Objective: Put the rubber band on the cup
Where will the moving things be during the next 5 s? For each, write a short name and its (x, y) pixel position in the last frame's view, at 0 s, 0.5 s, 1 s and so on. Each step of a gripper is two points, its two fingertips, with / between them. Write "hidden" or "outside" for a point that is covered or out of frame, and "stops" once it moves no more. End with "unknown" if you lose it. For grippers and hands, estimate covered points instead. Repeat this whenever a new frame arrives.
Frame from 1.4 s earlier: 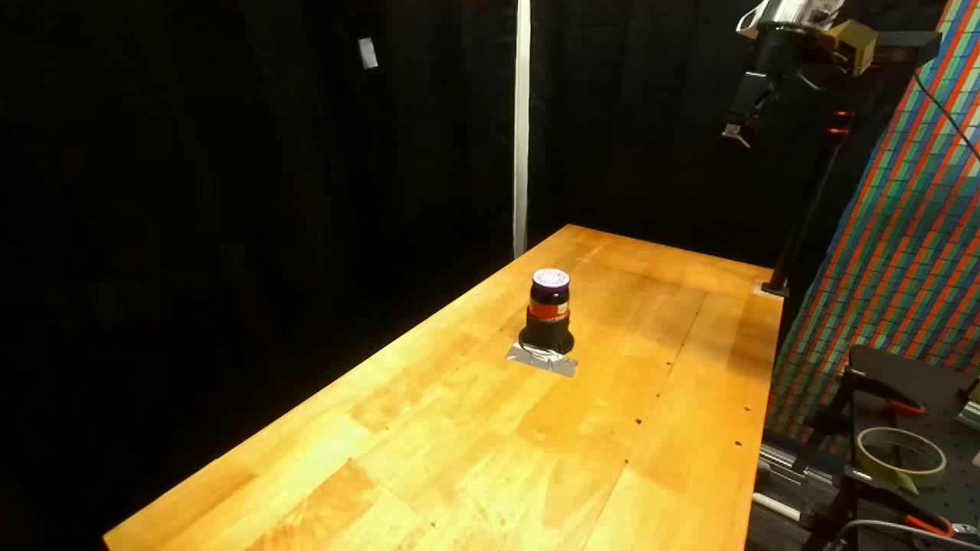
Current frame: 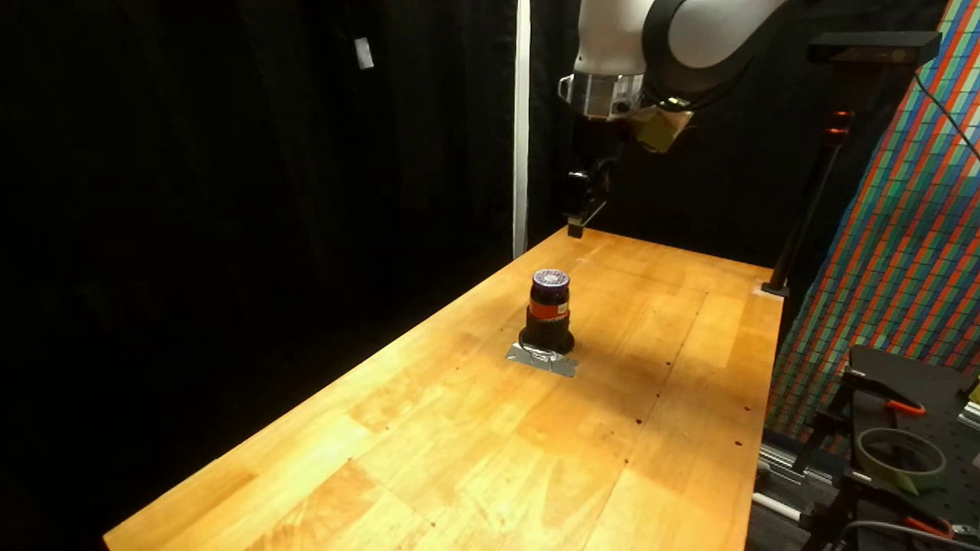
thin rubber band: (579, 248) (552, 274) (536, 292) (536, 298) (536, 304) (539, 304) (544, 296) (550, 297) stops
gripper: (596, 210)/(577, 233) (562, 242)/(543, 265) (548, 262)/(530, 282) (549, 273)/(532, 294) (545, 281)/(528, 301) (552, 283)/(536, 304) (563, 280)/(548, 300) (579, 282)/(566, 302) (589, 296)/(580, 311) (588, 304)/(586, 307) (582, 292)/(582, 292)

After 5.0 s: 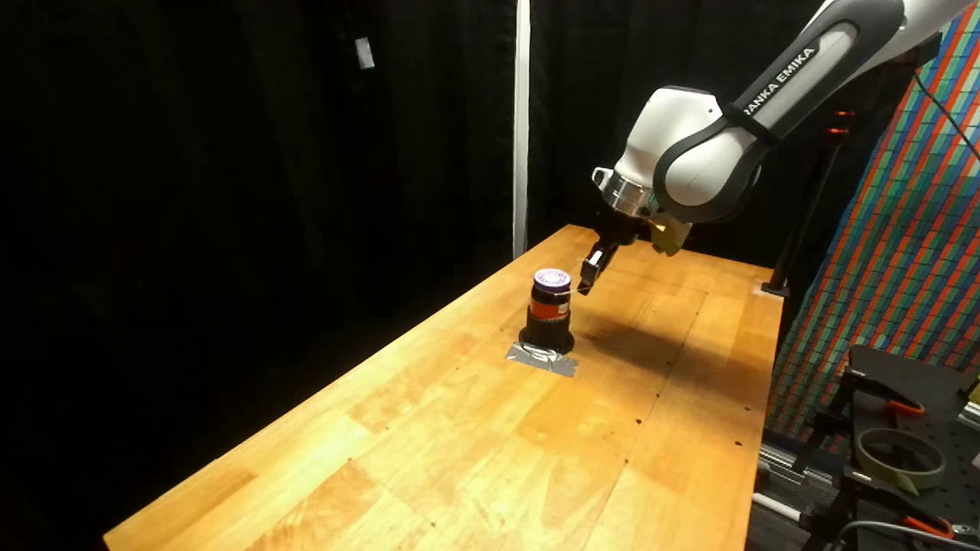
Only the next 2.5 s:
gripper: (582, 292)/(582, 292) (576, 290)/(576, 290) (573, 281)/(573, 281) (580, 280)/(580, 280) (584, 272)/(584, 272) (583, 266)/(583, 266)

